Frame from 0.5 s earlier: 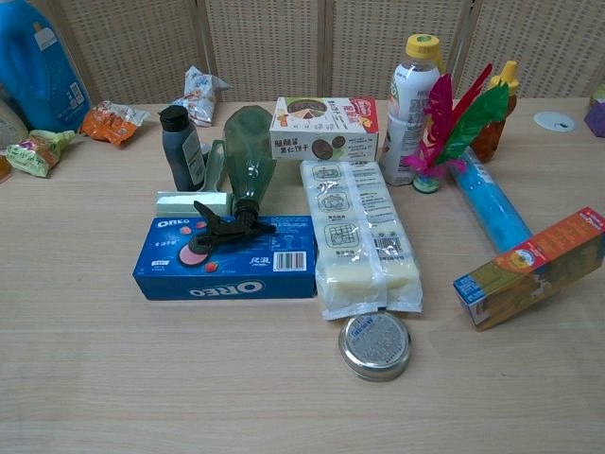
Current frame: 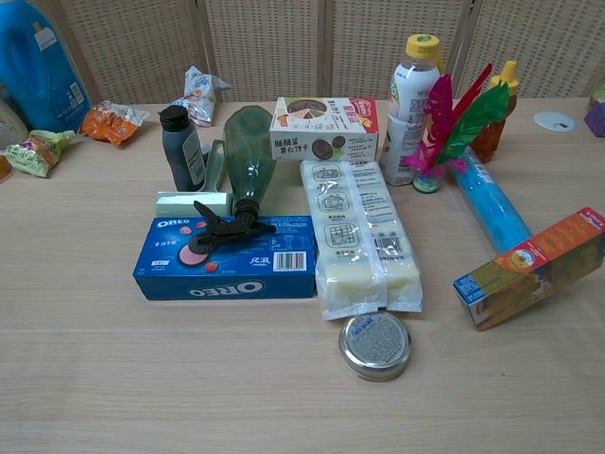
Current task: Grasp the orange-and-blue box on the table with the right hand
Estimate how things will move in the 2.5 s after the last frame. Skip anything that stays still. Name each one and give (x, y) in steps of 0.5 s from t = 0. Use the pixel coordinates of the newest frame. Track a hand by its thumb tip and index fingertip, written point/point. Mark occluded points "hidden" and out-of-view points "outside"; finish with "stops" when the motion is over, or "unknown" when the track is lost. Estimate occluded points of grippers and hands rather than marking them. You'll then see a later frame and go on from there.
orange-and-blue box: (531, 269) (531, 269) (531, 269) (535, 278) (556, 244) (577, 83)
right robot hand: outside (603, 270)/(539, 166) (545, 307)/(464, 201) (529, 304)/(505, 256) (551, 271)/(531, 223) (585, 122)/(573, 43)

